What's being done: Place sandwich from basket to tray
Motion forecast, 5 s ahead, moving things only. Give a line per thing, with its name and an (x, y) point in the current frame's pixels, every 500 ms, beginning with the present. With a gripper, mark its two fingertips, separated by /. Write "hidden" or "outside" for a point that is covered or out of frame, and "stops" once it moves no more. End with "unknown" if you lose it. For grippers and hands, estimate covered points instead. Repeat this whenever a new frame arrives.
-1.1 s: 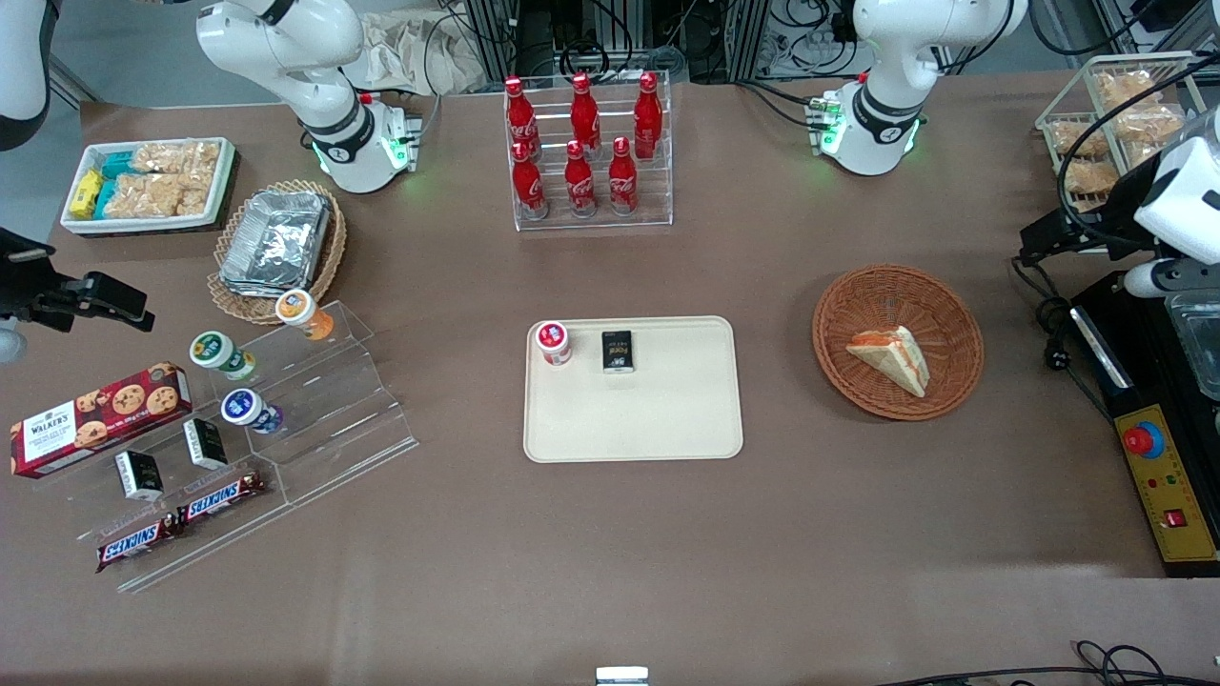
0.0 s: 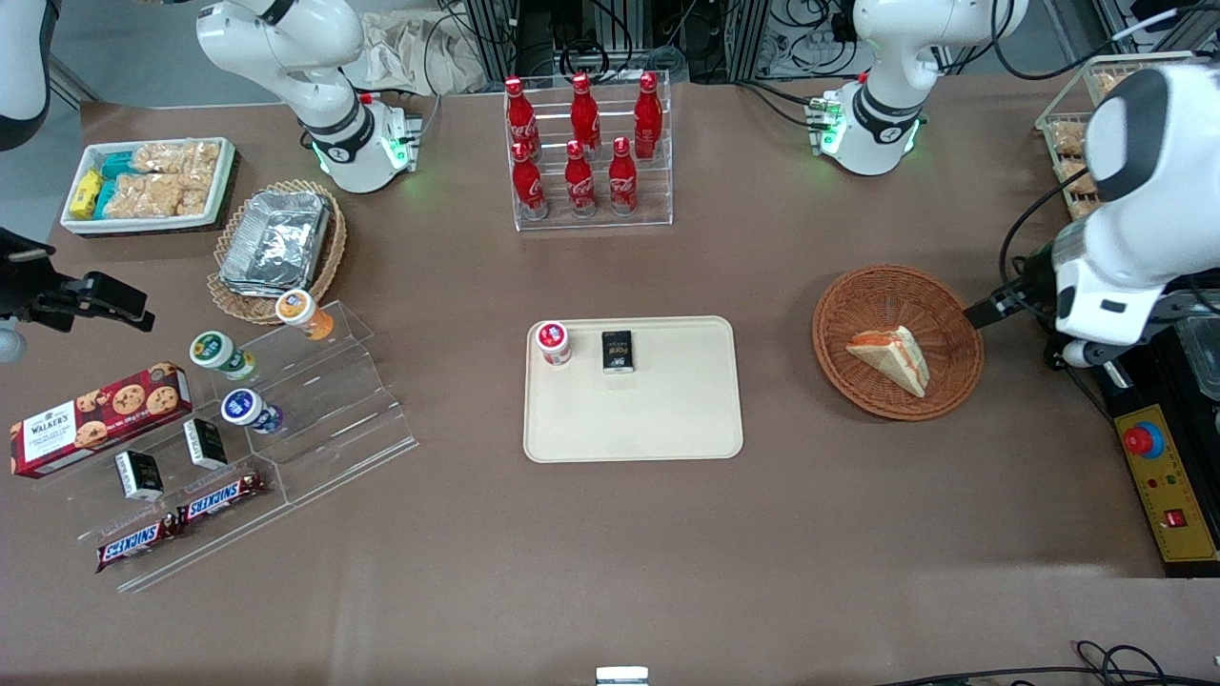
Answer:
triangular wrapped sandwich: (892, 358) (892, 358) (892, 358) (894, 359) (897, 360) (919, 349) (962, 323) (906, 328) (779, 371) (729, 402) (718, 403)
right gripper: (966, 313)/(980, 324) (930, 339)/(946, 348) (893, 365)/(912, 373) (890, 359)/(913, 367) (888, 352)/(914, 361) (905, 333)/(935, 345) (947, 295)/(981, 308) (891, 295)/(926, 308) (765, 352)/(797, 362) (715, 396)/(745, 403) (703, 401)/(734, 406)

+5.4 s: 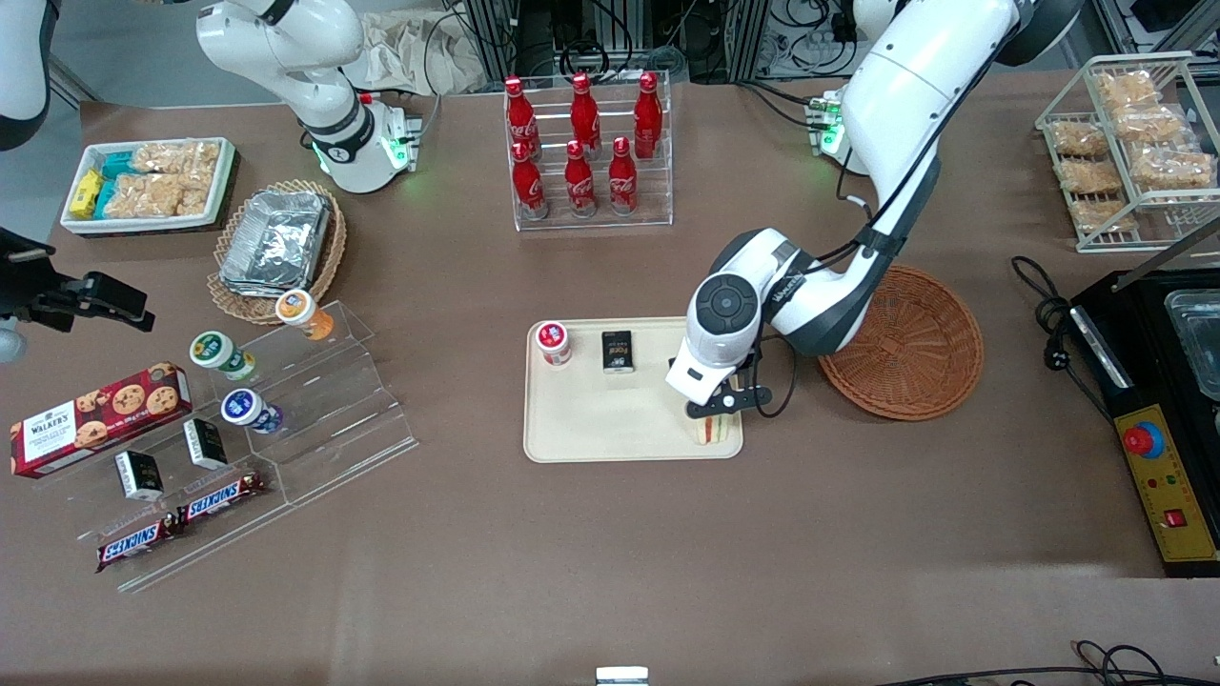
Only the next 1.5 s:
right gripper: (694, 404)/(726, 408) (788, 359)/(814, 367) (883, 315)/(901, 326) (944, 286)/(957, 299)

